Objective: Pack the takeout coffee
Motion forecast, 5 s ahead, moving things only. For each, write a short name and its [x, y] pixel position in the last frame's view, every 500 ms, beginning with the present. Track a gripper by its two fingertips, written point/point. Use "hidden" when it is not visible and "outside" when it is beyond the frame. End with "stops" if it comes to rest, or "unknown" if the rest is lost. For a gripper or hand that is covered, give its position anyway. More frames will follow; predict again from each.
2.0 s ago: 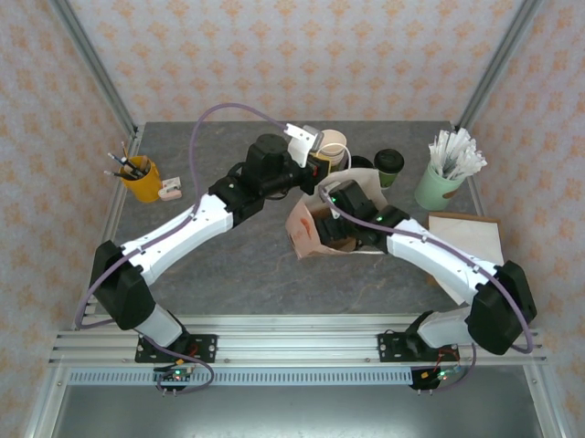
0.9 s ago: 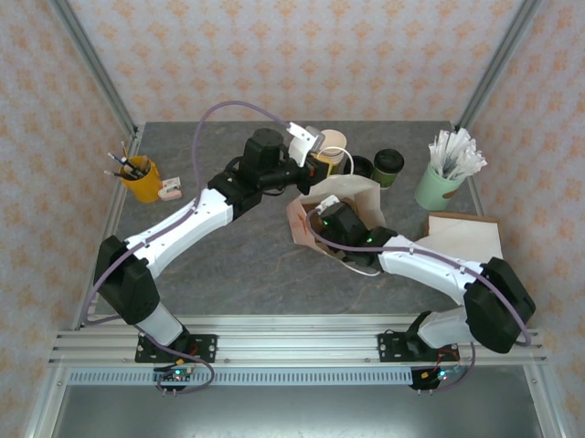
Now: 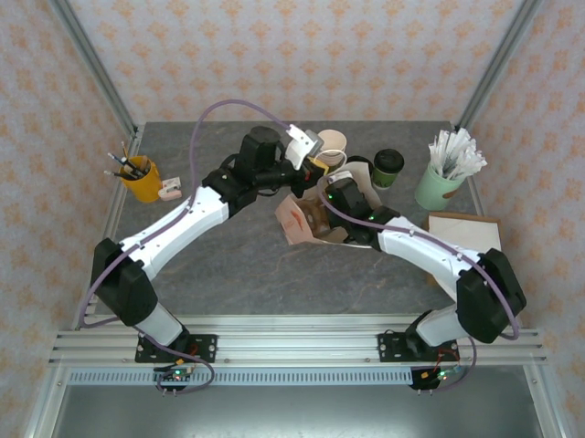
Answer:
printed paper bag: [329, 206] [322, 218] [320, 216] [318, 212] [317, 207] [314, 203] [312, 200] [312, 200] [310, 200] [314, 203] [305, 194]
brown cardboard cup carrier: [323, 217] [326, 230] [321, 229] hidden hidden hidden hidden hidden hidden hidden hidden
robot's left gripper: [326, 169]/[327, 169] [314, 159]/[314, 160] [305, 157]/[305, 157] [306, 151]/[306, 151] [303, 145]/[304, 145] [298, 142]/[298, 142] [291, 139]/[291, 139] [294, 133]/[294, 134] [292, 137]/[292, 138] stops
robot's right gripper: [341, 203]/[341, 203] [323, 187]/[335, 183] [310, 200]/[320, 197] [311, 210]/[319, 207] [312, 219]/[318, 217] [312, 222]/[315, 222] [312, 223]/[314, 223] [308, 213]/[315, 210] [299, 173]/[319, 166] [305, 127]/[343, 126] [335, 101]/[373, 108]

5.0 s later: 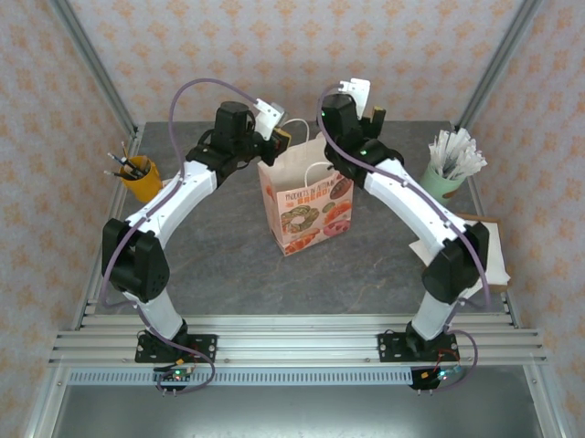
printed paper bag: [305, 194] [301, 189] [296, 184] [292, 180] stops
green coffee cup with black lid: [388, 168] [388, 168] [388, 168] [388, 168] [388, 169] [388, 170] [389, 170] [380, 186] [371, 201] [367, 209] [364, 216]
robot's left gripper: [289, 138]/[289, 138] [292, 132]/[294, 134] [261, 88]/[286, 106] [199, 73]/[231, 64] [181, 84]/[213, 71] [180, 84]/[212, 71] [179, 85]/[211, 72] [182, 88]/[214, 75] [185, 102]/[215, 88] stops
robot's right gripper: [335, 102]/[373, 109] [367, 110]/[402, 123] [376, 153]/[409, 162] [377, 166]/[408, 171] [374, 162]/[404, 168] [374, 162]/[404, 167] [375, 164]/[404, 168] [375, 176]/[400, 179] [353, 209]/[381, 210] [348, 213]/[380, 217] [350, 210]/[383, 215]

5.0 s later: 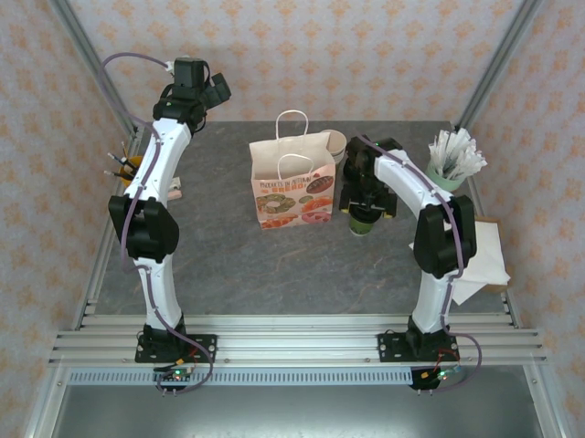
green coffee cup with black lid: [364, 216] [365, 216] [365, 216] [365, 216] [370, 204] [375, 189] [376, 168] [359, 148] [330, 149] [311, 164] [310, 181]
robot's left gripper: [186, 100]/[216, 86] [187, 100]/[218, 86] [188, 101]/[218, 86] [188, 101]/[218, 86] [194, 107]/[224, 93] [227, 103]/[256, 103] [285, 107]/[294, 121] [298, 124]/[298, 125] [302, 119]/[303, 119] [306, 106]/[306, 106] [311, 112]/[311, 112]
robot's right gripper: [350, 211]/[383, 216] [351, 213]/[384, 217] [351, 211]/[382, 216] [353, 212]/[380, 217] [358, 208]/[386, 213] [365, 184]/[394, 191] [366, 161]/[396, 170] [353, 140]/[383, 153] [318, 137]/[347, 151] [299, 155]/[328, 163] [299, 193]/[328, 190]

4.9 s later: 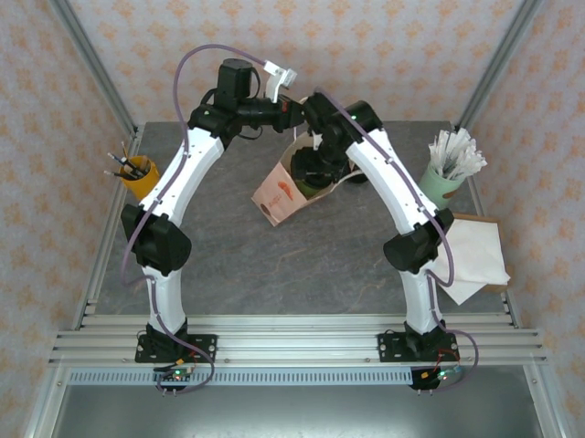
printed paper bag: [300, 180] [311, 183] [311, 186] [313, 186] [320, 193] [320, 193] [319, 193] [316, 194] [312, 195] stops
robot's left gripper: [310, 111]/[310, 111] [316, 108]/[317, 108] [311, 110]/[311, 110] [312, 110]/[313, 110] [247, 144]/[272, 142] [269, 185]/[292, 176] [281, 178]/[298, 171] [282, 179]/[282, 179] [276, 169]/[276, 169] [262, 139]/[277, 144] [285, 144]/[292, 153]
robot's right gripper: [300, 178]/[329, 178] [298, 182]/[327, 181] [306, 197]/[335, 193] [308, 189]/[335, 186] [307, 189]/[334, 187] [307, 187]/[334, 185] [307, 188]/[334, 186] [309, 192]/[336, 187] [303, 204]/[329, 196] [299, 198]/[325, 191] [300, 195]/[326, 190]

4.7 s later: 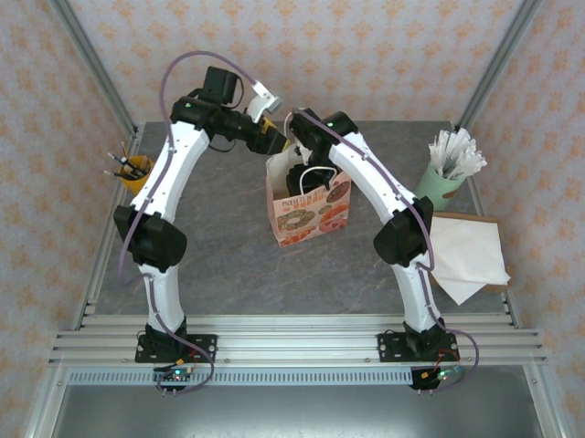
printed paper bag: [308, 195] [310, 193] [311, 190] [315, 183] [319, 186] [324, 194] [335, 198] stops
brown cardboard cup carrier: hidden hidden hidden [313, 196] [317, 201] [325, 209] [332, 209] stops
robot's left gripper: [279, 133]/[289, 144] [287, 146]/[290, 150] [293, 152]/[293, 152] [291, 136]/[291, 136] [297, 154]/[297, 154] [311, 162]/[312, 162] [318, 163]/[319, 164] [317, 166]/[317, 166] [314, 166]/[314, 166] [310, 155]/[311, 155] [317, 161]/[318, 161]
robot's right gripper: [298, 195]/[324, 190] [301, 194]/[328, 190] [314, 198]/[341, 192] [316, 194]/[343, 189] [324, 202]/[351, 198] [325, 200]/[352, 196] [337, 205]/[365, 203] [341, 208]/[369, 207] [338, 204]/[366, 202] [337, 205]/[365, 201] [338, 195]/[366, 192]

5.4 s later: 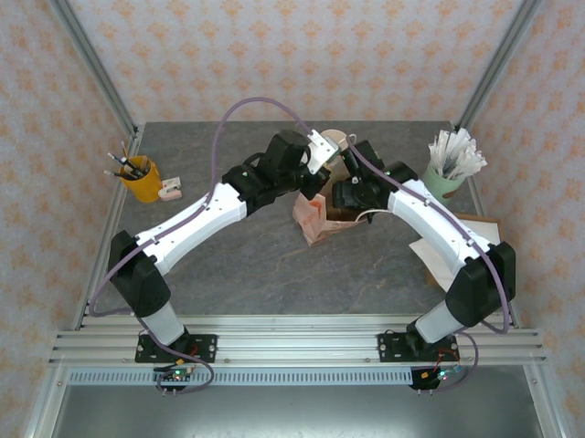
printed paper bag: [334, 196] [336, 211] [337, 226] [334, 199] [330, 180] [322, 186] [306, 185] [303, 183] stops
brown cardboard cup carrier: [335, 210] [335, 224] hidden hidden [331, 186] [322, 191] [305, 195] stops
robot's left gripper: [327, 169]/[327, 170] [311, 169]/[311, 170] [316, 185]/[316, 185] [316, 145]/[317, 145] [318, 156]/[318, 156] [308, 148]/[309, 148] [279, 149]/[279, 149] [287, 158]/[287, 158] stops
robot's right gripper: [342, 198]/[369, 197] [342, 226]/[370, 222] [338, 227]/[366, 222] [326, 194]/[354, 191] [332, 183]/[358, 184] [329, 207]/[356, 203] [306, 207]/[330, 197] [307, 187]/[333, 183] [307, 189]/[333, 184] [303, 176]/[330, 173] [301, 172]/[328, 169]

